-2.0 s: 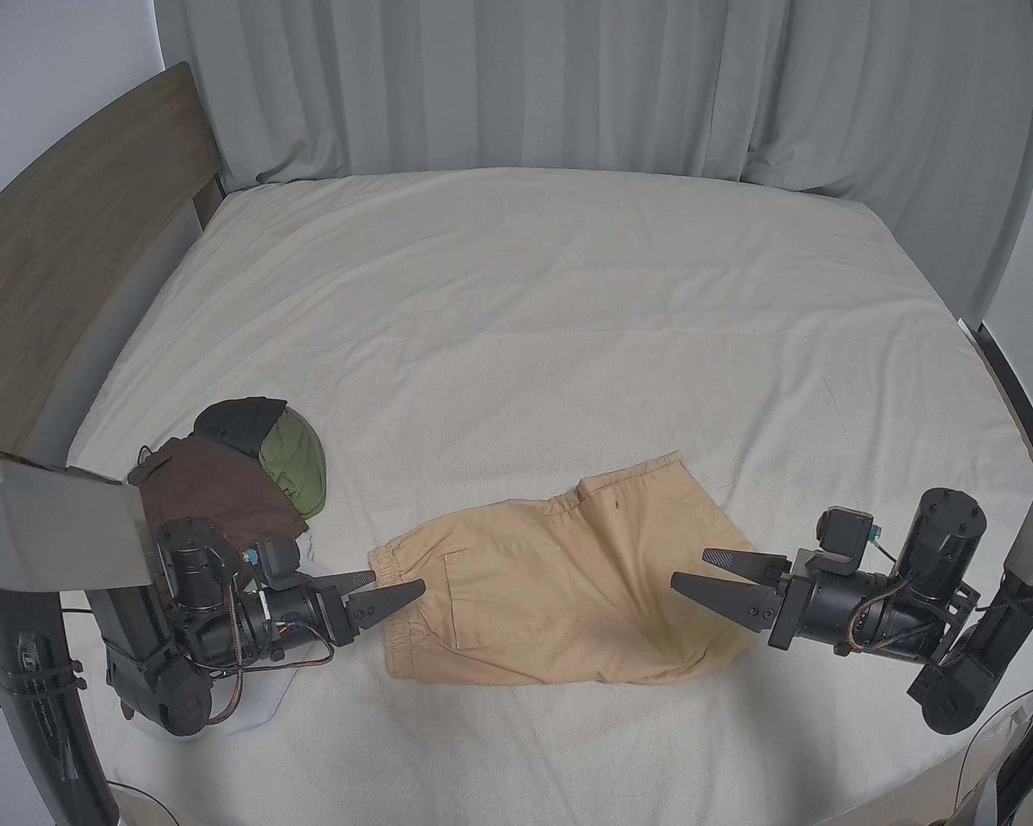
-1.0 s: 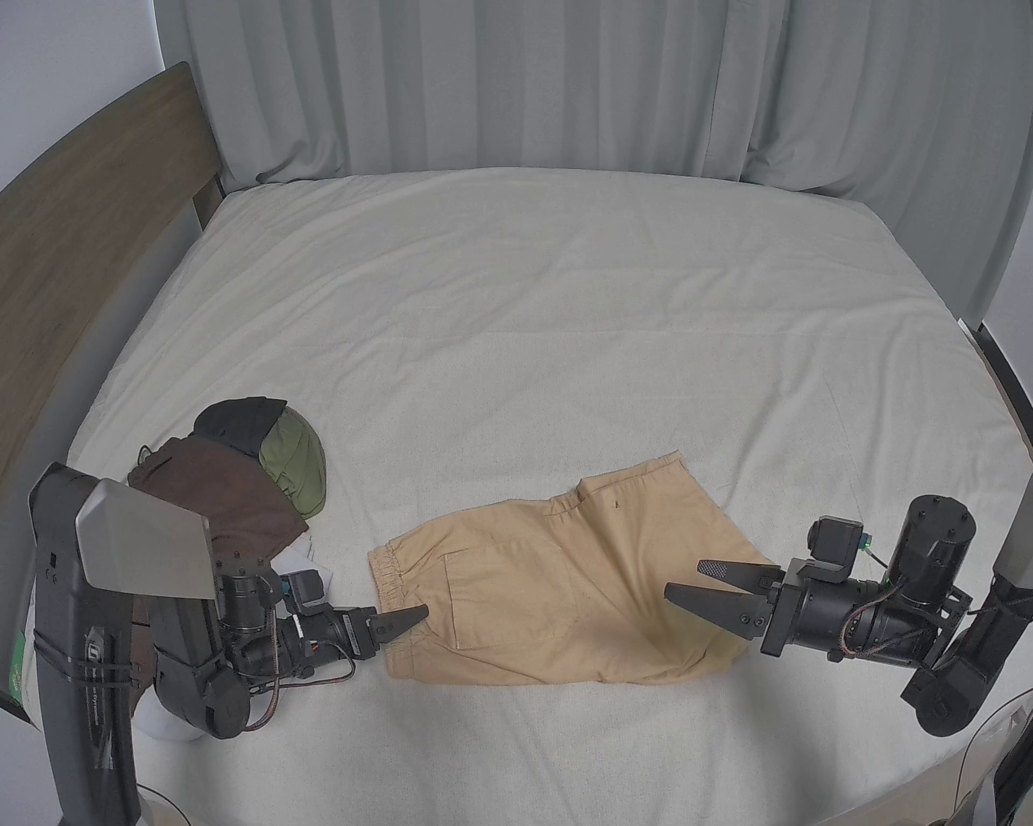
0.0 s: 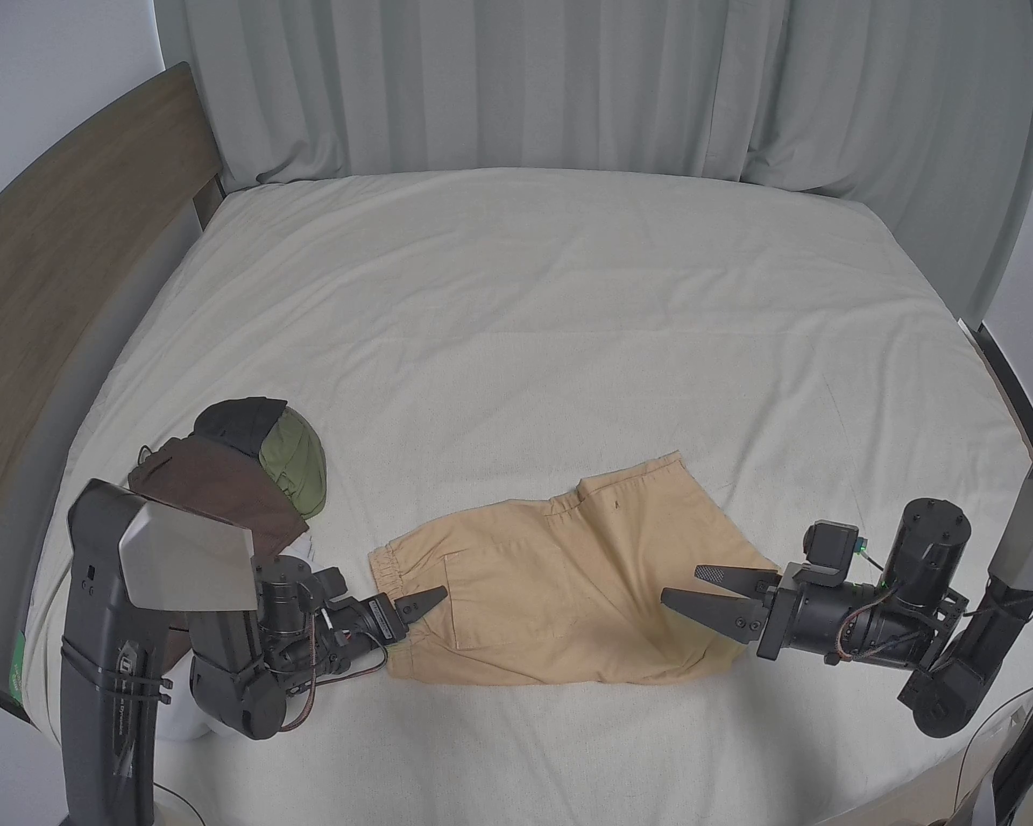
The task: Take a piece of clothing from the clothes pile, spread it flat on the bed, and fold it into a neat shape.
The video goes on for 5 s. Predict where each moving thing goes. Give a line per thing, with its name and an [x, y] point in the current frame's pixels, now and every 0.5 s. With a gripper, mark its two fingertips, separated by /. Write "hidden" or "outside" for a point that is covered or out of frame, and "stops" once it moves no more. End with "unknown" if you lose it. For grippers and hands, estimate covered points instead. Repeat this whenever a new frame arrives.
tan shorts: [581, 587] [581, 587] [579, 588] [568, 590] [556, 593] [542, 593] [526, 591] [521, 590] [525, 590] [532, 589] [538, 587]
robot's left gripper: [397, 611]/[445, 595] [407, 608]/[456, 592] [426, 601]/[438, 596] [425, 599]/[432, 597] [402, 610]/[407, 608] [368, 598]/[373, 596] [350, 581]/[354, 579] [344, 578]/[348, 576] [366, 569]/[370, 567] [394, 565]/[398, 563] [408, 559]/[412, 557]

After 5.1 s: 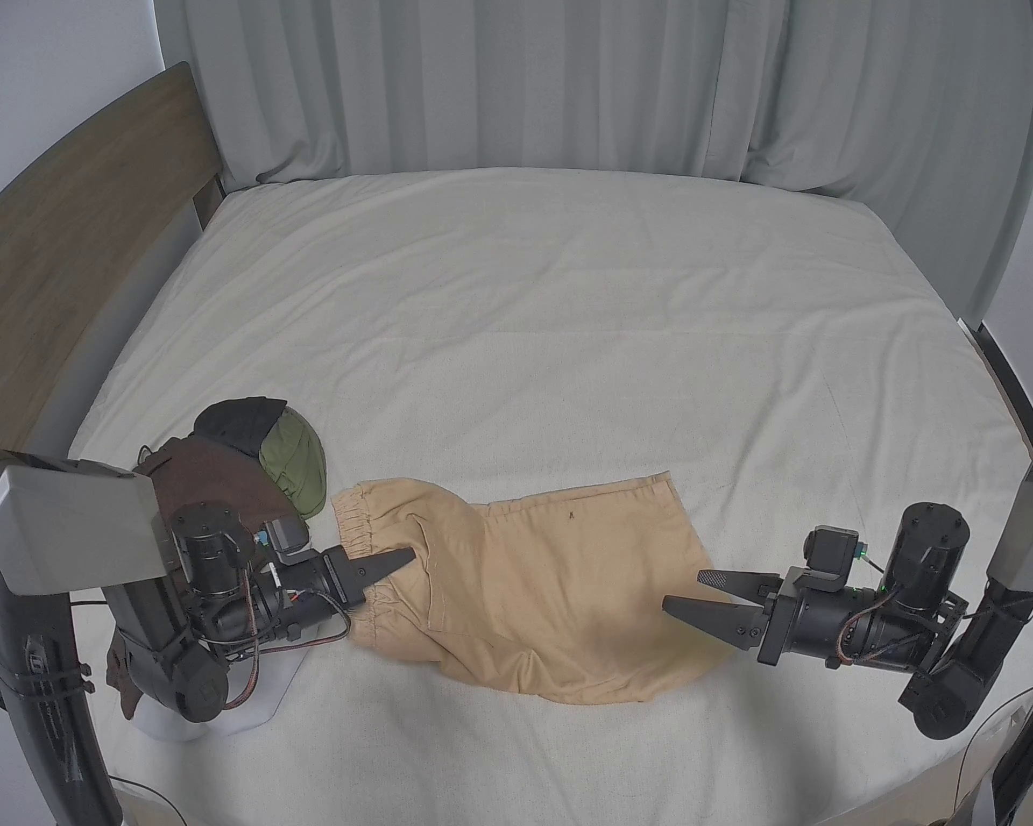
tan shorts: [539, 587] [544, 588] [549, 588] [554, 589] [566, 587] [580, 587] [595, 587] [610, 587] [616, 589] stops
robot's left gripper: [408, 558]/[413, 555] [425, 562]/[430, 559] [432, 564]/[437, 562] [441, 563]/[446, 561] [467, 559]/[473, 557] [513, 524]/[518, 521] [561, 532]/[567, 528] [597, 543]/[603, 540] [621, 559]/[627, 557] [614, 565]/[637, 555] [594, 560]/[640, 543]
robot's right gripper: [667, 599]/[701, 572] [667, 599]/[701, 572] [669, 594]/[703, 568] [682, 573]/[716, 551] [705, 529]/[737, 513] [723, 502]/[754, 492] [728, 491]/[758, 482] [729, 483]/[759, 478] [732, 479]/[760, 475] [731, 477]/[760, 473] [727, 487]/[756, 482]

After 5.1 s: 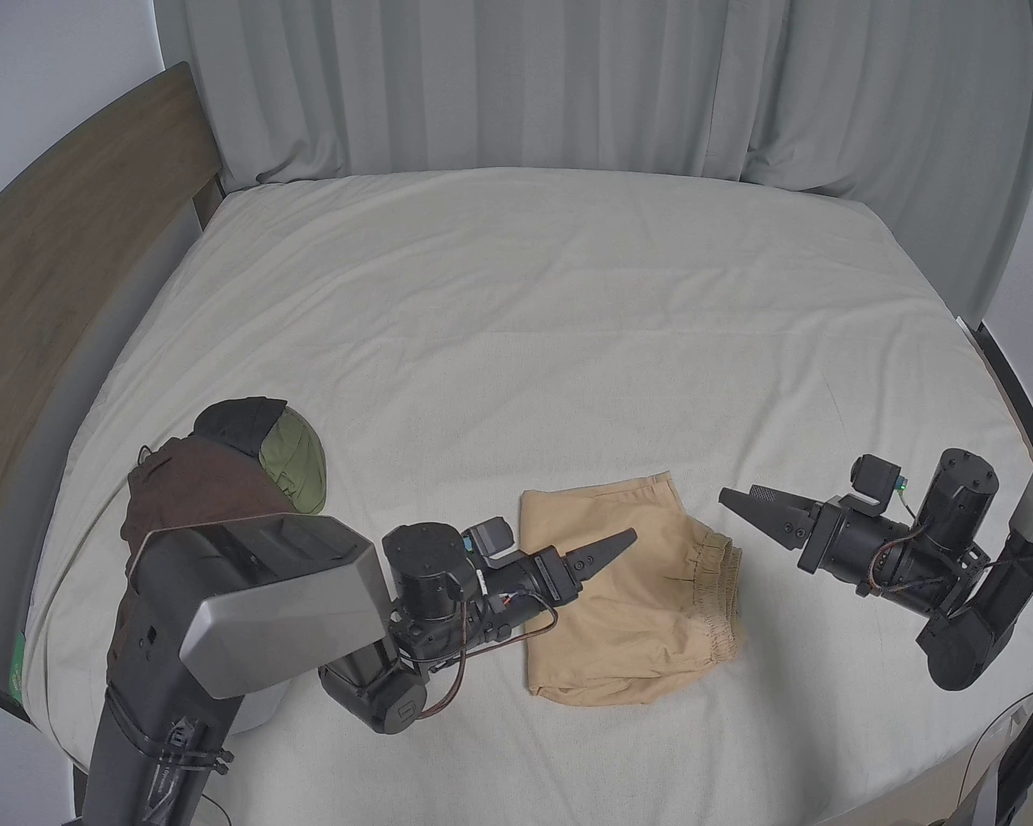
robot's left gripper: [585, 553]/[632, 536] [523, 521]/[568, 508] [412, 492]/[460, 521] [344, 526]/[374, 607] [309, 522]/[340, 611] [312, 526]/[343, 614] [312, 528]/[344, 616] [316, 531]/[347, 620] stops
robot's right gripper: [724, 492]/[753, 487] [703, 541]/[735, 532] [693, 565]/[726, 554] [688, 573]/[722, 560] [674, 610]/[714, 594] [663, 639]/[707, 626] [658, 661]/[706, 647] [665, 585]/[711, 577] [666, 559]/[714, 560] [665, 567]/[712, 569] [681, 597]/[730, 584]

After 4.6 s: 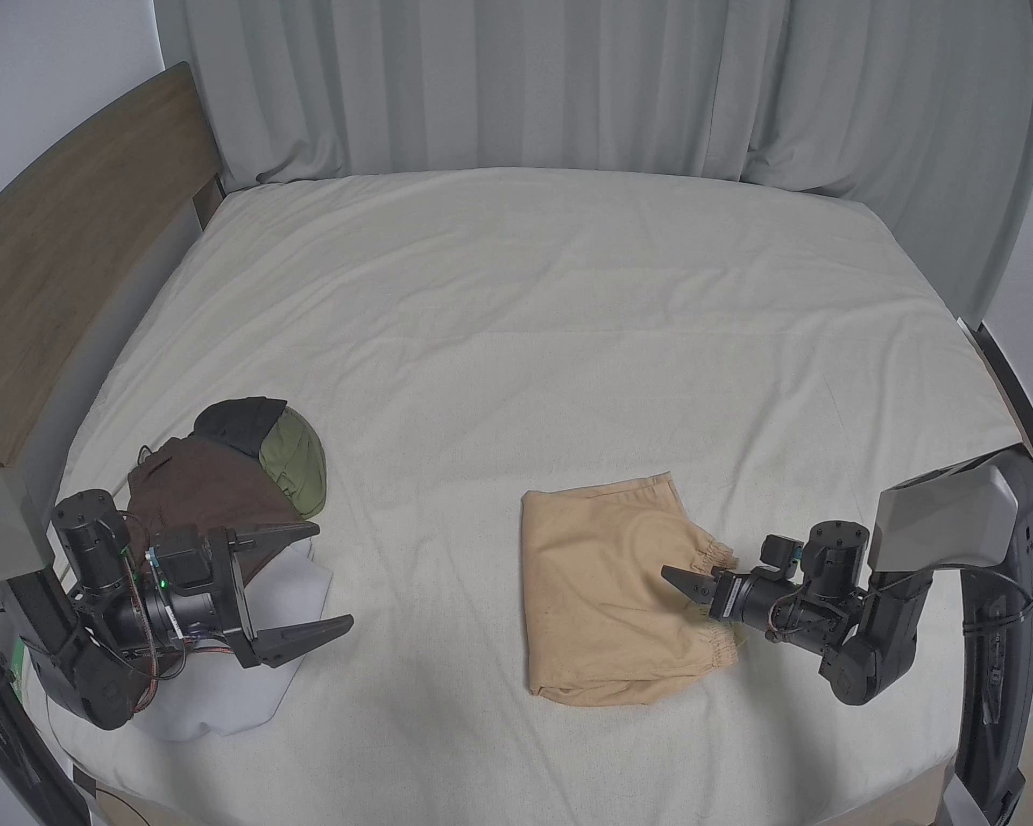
robot's right gripper: [665, 568]/[713, 569] [687, 611]/[736, 593] [694, 639]/[743, 621] [676, 644]/[723, 632] [666, 646]/[714, 634] [666, 644]/[713, 633] [686, 639]/[694, 637] [685, 635]/[692, 633] [682, 623]/[690, 621] [679, 611]/[687, 609] [673, 602]/[681, 599]

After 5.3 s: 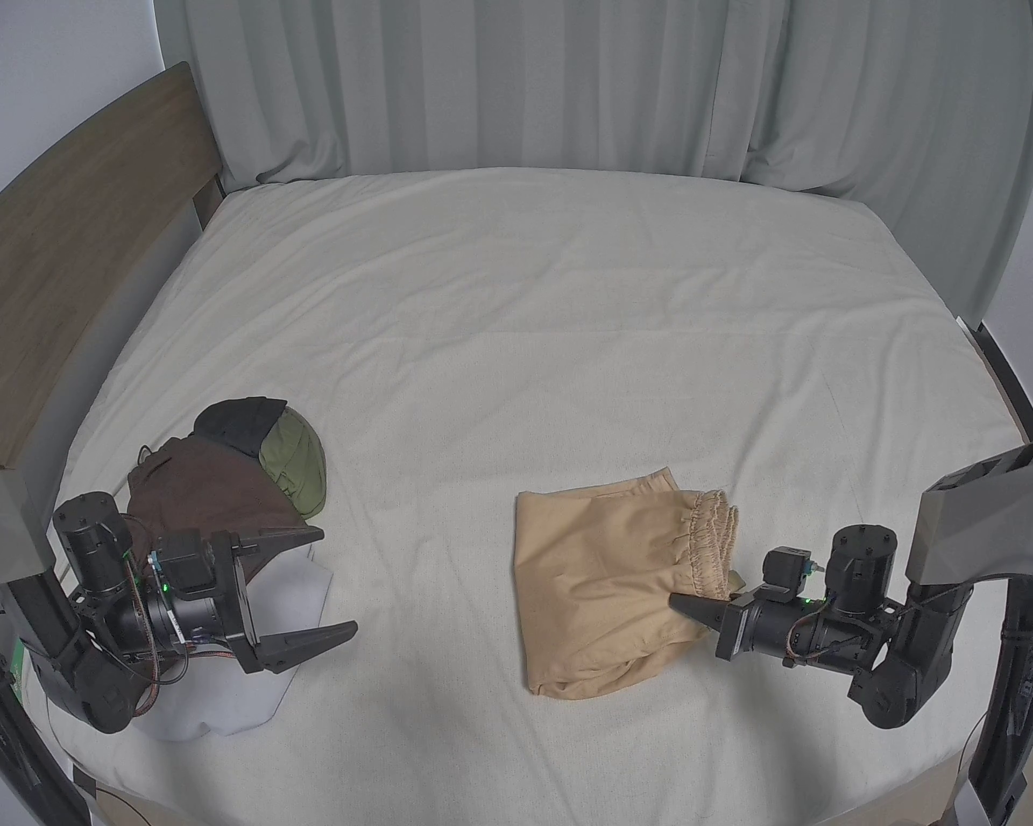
tan shorts: [618, 581] [617, 577] [615, 574] [609, 570] [602, 556] [597, 510] [595, 472] [590, 452] [584, 410] [575, 386] [583, 360]
robot's left gripper: [322, 537]/[354, 626] [322, 537]/[354, 626] [323, 539]/[354, 628] [326, 540]/[357, 630] [323, 537]/[355, 626] [326, 545]/[357, 634] [326, 546]/[358, 635] [327, 548]/[359, 637] [328, 550]/[360, 638] [334, 559]/[364, 647] [335, 562]/[365, 650]
robot's right gripper: [673, 594]/[681, 591] [669, 579]/[677, 576] [664, 572]/[671, 568] [654, 566]/[662, 561] [647, 541]/[654, 537] [643, 474]/[650, 471] [641, 436]/[648, 434] [634, 416]/[640, 415] [625, 368]/[632, 368] [610, 344]/[617, 345] [617, 308]/[624, 310]

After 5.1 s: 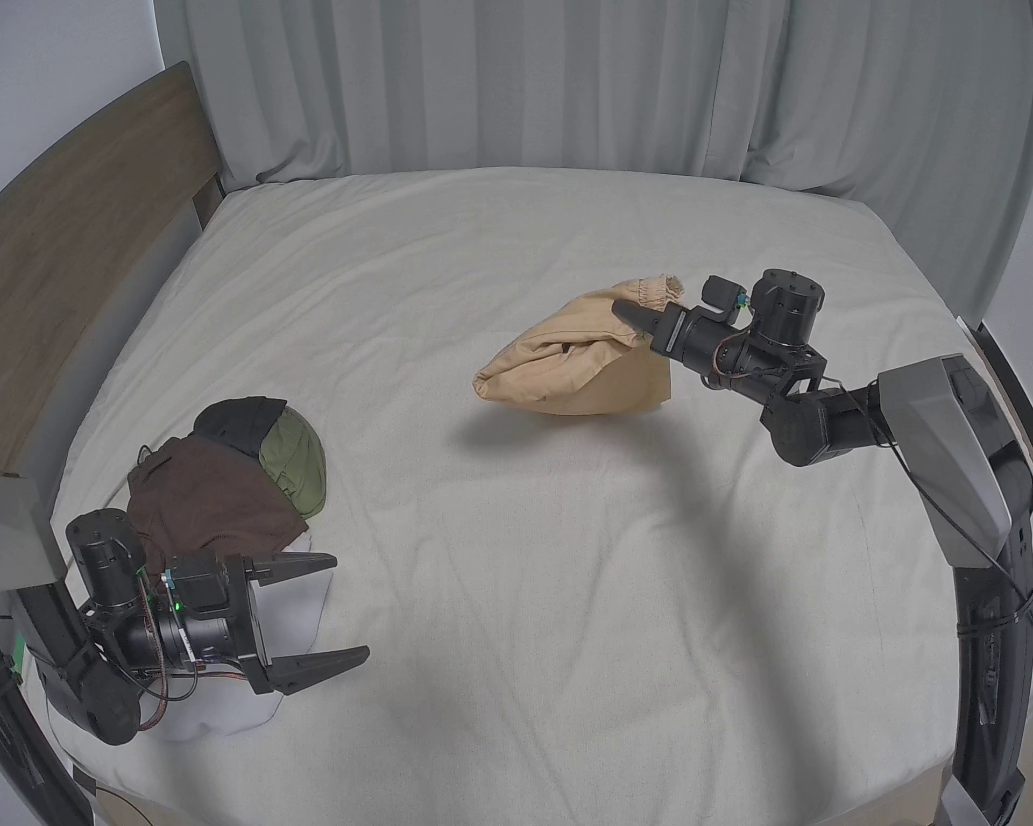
tan shorts: [584, 355] [580, 329] [577, 372] [575, 432] [579, 441] stops
robot's right gripper: [617, 303]/[624, 305] [615, 284]/[621, 287] [608, 337]/[614, 339] [617, 441]/[623, 442] [623, 475]/[629, 476] [614, 480]/[644, 485] [663, 460]/[705, 469] [630, 418]/[675, 426] [610, 431]/[656, 439] [607, 453]/[652, 459] [637, 416]/[687, 414]

